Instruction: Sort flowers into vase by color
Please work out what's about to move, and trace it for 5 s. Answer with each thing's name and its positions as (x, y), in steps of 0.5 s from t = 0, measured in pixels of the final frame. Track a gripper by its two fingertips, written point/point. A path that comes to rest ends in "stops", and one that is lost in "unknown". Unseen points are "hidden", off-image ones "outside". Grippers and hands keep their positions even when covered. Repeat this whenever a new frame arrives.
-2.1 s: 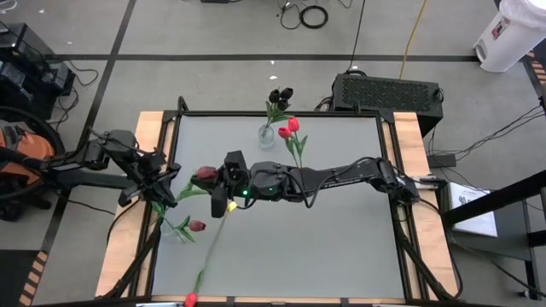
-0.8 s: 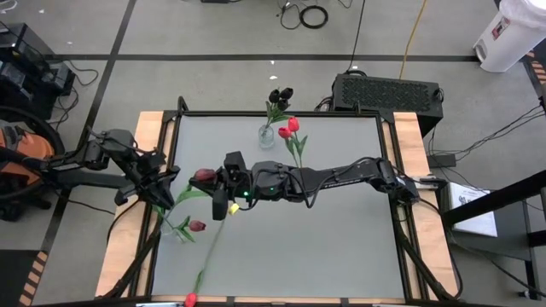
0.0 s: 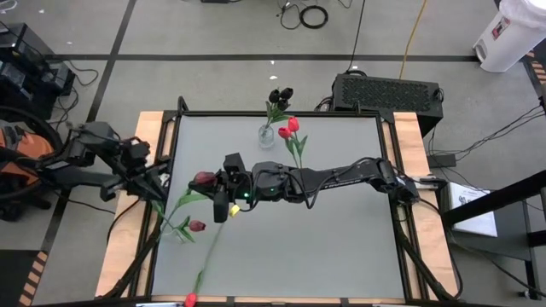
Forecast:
robot's left gripper: (166, 198)/(162, 201) (152, 187)/(147, 190) (154, 186)/(149, 189) stops

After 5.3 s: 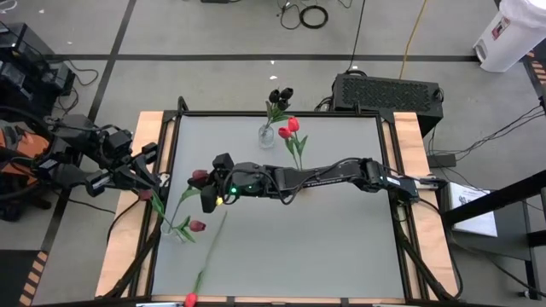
robot's right gripper: (188, 181)/(188, 181) (187, 183)/(189, 180) (185, 185)/(190, 180) (184, 190)/(190, 181) (182, 196)/(187, 187) (183, 197)/(190, 189) (184, 191)/(190, 183) (184, 185)/(191, 177) (191, 174)/(199, 165) (210, 166)/(219, 159) (229, 168)/(231, 167)

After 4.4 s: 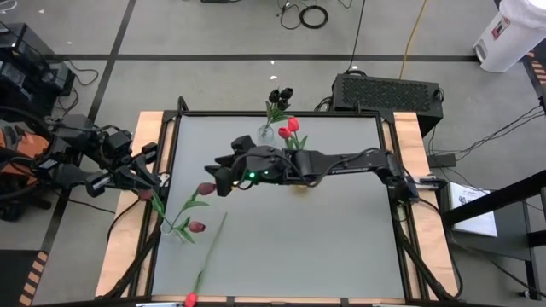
robot's right gripper: (204, 167)/(213, 160) (228, 167)/(232, 164) (229, 170)/(229, 170) (223, 180)/(223, 180) (216, 183)/(216, 183) (213, 184)/(213, 184) (215, 181)/(215, 181) (217, 180)/(217, 180) (213, 184)/(213, 184) (207, 182)/(207, 182) (207, 184)/(207, 184)

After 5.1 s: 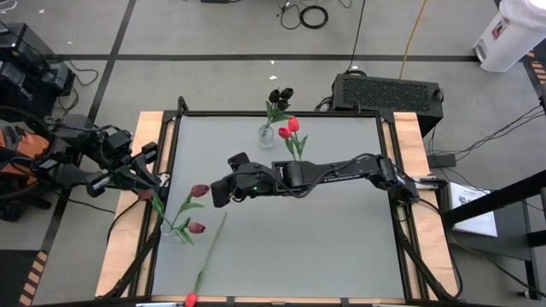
robot's left gripper: (157, 185)/(152, 188) (157, 184)/(152, 188) (158, 183)/(153, 187) (158, 183)/(153, 187) (158, 183)/(153, 187) (158, 183)/(153, 187) (158, 183)/(153, 187) (158, 183)/(153, 186) (158, 182)/(154, 185) (138, 146)/(135, 150) (121, 143)/(120, 147)
robot's right gripper: (210, 185)/(210, 185) (210, 187)/(210, 187) (204, 189)/(204, 189) (207, 184)/(207, 184) (207, 184)/(207, 184) (199, 189)/(199, 189) (198, 189)/(198, 189) (199, 164)/(199, 164) (215, 151)/(215, 151) (249, 171)/(249, 171) (273, 190)/(276, 184)

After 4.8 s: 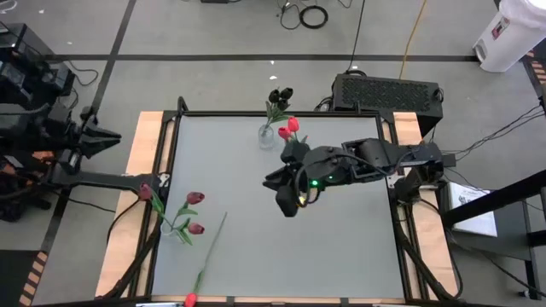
robot's left gripper: (125, 136)/(124, 141) (120, 147)/(119, 151) (120, 135)/(121, 140) (118, 127)/(118, 131) (176, 152)/(175, 156) (204, 178)/(202, 183) (218, 174)/(218, 179) (227, 157)/(227, 161) (232, 165)/(232, 168) (237, 166)/(236, 169) (241, 177)/(240, 180)
robot's right gripper: (262, 183)/(264, 179) (272, 193)/(275, 186) (257, 195)/(260, 190) (253, 204)/(254, 197) (276, 203)/(277, 197) (277, 199)/(279, 193) (275, 200)/(277, 194) (268, 204)/(271, 198) (269, 208)/(271, 202) (266, 204)/(269, 199) (257, 199)/(260, 194)

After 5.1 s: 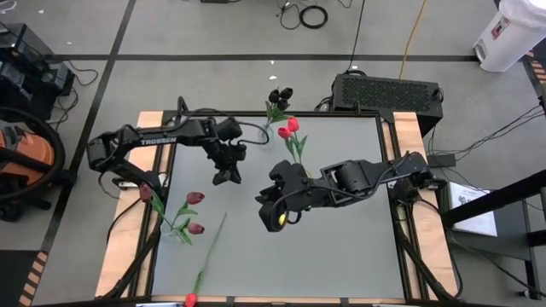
robot's left gripper: (240, 180)/(239, 183) (238, 185)/(238, 188) (229, 188)/(229, 190) (224, 200)/(225, 203) (227, 203)/(228, 206) (222, 211)/(224, 214) (220, 218)/(223, 223) (223, 220)/(228, 225) (220, 216)/(224, 220) (219, 220)/(224, 224) (221, 220)/(226, 224)
robot's right gripper: (257, 199)/(260, 194) (254, 193)/(258, 189) (254, 194)/(258, 188) (257, 198)/(260, 192) (260, 202)/(263, 196) (262, 207)/(264, 200) (263, 207)/(264, 200) (263, 207)/(265, 200) (264, 211)/(265, 204) stops

